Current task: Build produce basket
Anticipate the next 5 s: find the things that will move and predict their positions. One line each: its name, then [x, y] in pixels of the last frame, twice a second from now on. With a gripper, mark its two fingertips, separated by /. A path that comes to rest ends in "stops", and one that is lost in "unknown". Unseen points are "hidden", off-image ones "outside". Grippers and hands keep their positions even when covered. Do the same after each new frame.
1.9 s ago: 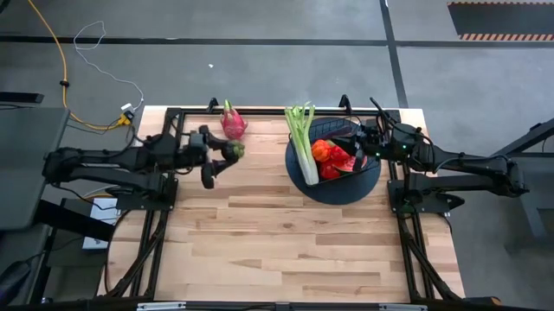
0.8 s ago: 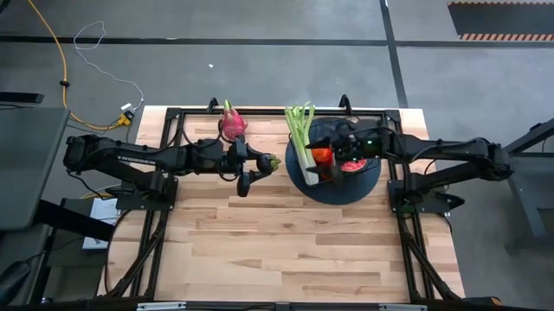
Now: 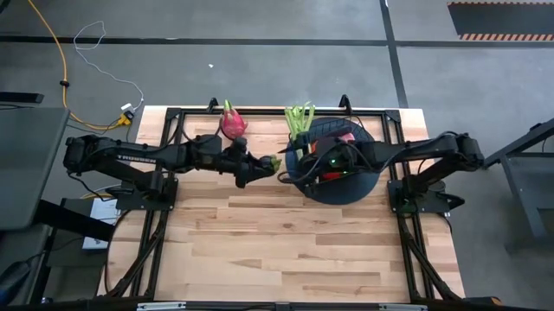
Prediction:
dark purple mangosteen: [269, 164] [270, 167] [271, 167] [272, 167] [289, 162] [317, 153] [340, 147] [342, 146] [340, 148] [334, 155] [328, 161]
robot's left gripper: [270, 166]/[272, 173] [271, 170]/[271, 177] [272, 170]/[272, 177] [272, 170]/[272, 177] [272, 162]/[271, 173] [243, 126]/[249, 140] [227, 122]/[233, 140] [249, 139]/[255, 161] stops
robot's right gripper: [284, 179]/[280, 154] [273, 179]/[270, 154] [268, 183]/[264, 158] [267, 179]/[265, 160] [267, 178]/[265, 160] [300, 156]/[302, 137] [331, 152]/[336, 139] [336, 152]/[338, 138] [335, 148]/[338, 136] [320, 164]/[330, 155] [314, 167]/[326, 162]

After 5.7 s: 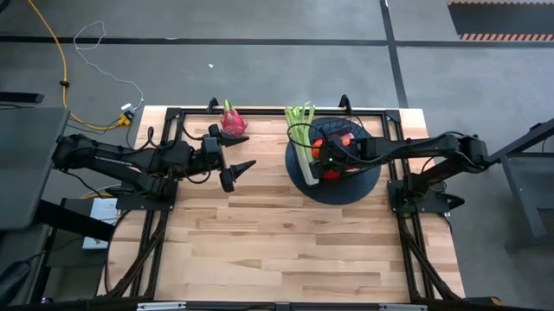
pink dragon fruit: [233, 123] [233, 123] [233, 123] [233, 123] [233, 123] [233, 123] [233, 123] [233, 123] [235, 116] [237, 110] [239, 104]
robot's left gripper: [250, 139]/[256, 161] [250, 139]/[256, 161] [249, 138]/[256, 160] [240, 139]/[245, 159] [226, 139]/[231, 157] [228, 137]/[234, 155] [218, 116]/[234, 121] [219, 120]/[236, 120] [223, 124]/[240, 122] [227, 127]/[241, 127] [231, 106]/[239, 108]
robot's right gripper: [314, 167]/[326, 162] [310, 167]/[327, 160] [322, 154]/[334, 140] [326, 167]/[332, 151] [325, 163]/[329, 144] stops

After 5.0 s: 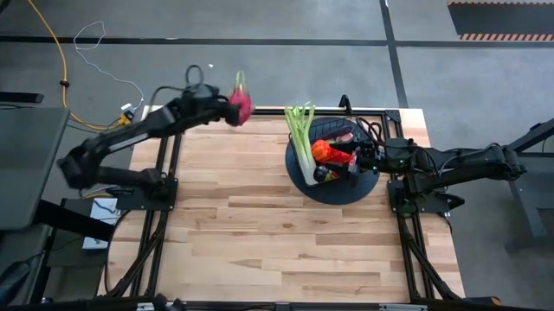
pink dragon fruit: [239, 104] [247, 127] [254, 150] [264, 167] [277, 175] [283, 179] [290, 175] [301, 168] [343, 139] [355, 129] [349, 131]
robot's left gripper: [231, 106]/[239, 108] [236, 134]/[239, 143] [241, 156]/[244, 166] [263, 168]/[264, 181] [277, 177]/[278, 189] [276, 174]/[277, 187] [274, 171]/[275, 184] [270, 163]/[273, 182] [228, 134]/[232, 155] [220, 129]/[225, 149] [220, 129]/[225, 149]
robot's right gripper: [325, 163]/[329, 146] [325, 161]/[329, 148] [325, 161]/[329, 147] [296, 176]/[298, 158] [280, 183]/[279, 163] [283, 178]/[283, 165] [286, 171]/[286, 166] [295, 167]/[295, 162] [349, 138]/[351, 134] [349, 121]/[351, 116] [338, 133]/[338, 128]

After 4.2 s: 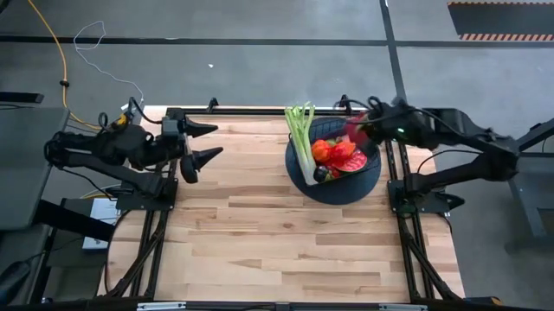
pink dragon fruit: [359, 127] [353, 130] [346, 132] stops
robot's left gripper: [219, 128]/[224, 148] [220, 129]/[225, 149] [220, 128]/[225, 149] [220, 129]/[225, 149] [220, 128]/[225, 149] [220, 128]/[225, 149] [220, 129]/[225, 150] [221, 132]/[224, 147] [213, 140]/[213, 140] [214, 163]/[214, 163] [213, 174]/[213, 174]
robot's right gripper: [359, 127]/[362, 122] [342, 126]/[343, 121] [337, 136]/[337, 131] [338, 139]/[336, 129] [331, 143]/[333, 128] [335, 146]/[337, 134] [334, 154]/[334, 138] [334, 154]/[334, 139] [334, 154]/[334, 138] [334, 152]/[334, 137] [333, 149]/[334, 136]

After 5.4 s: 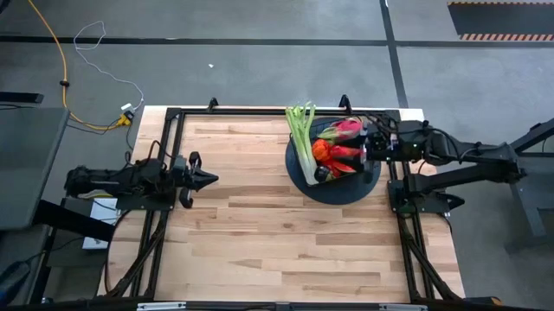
robot's right gripper: [334, 157]/[334, 144] [354, 177]/[352, 170] [358, 176]/[358, 176] [356, 175]/[356, 175] [348, 180]/[348, 180] stops

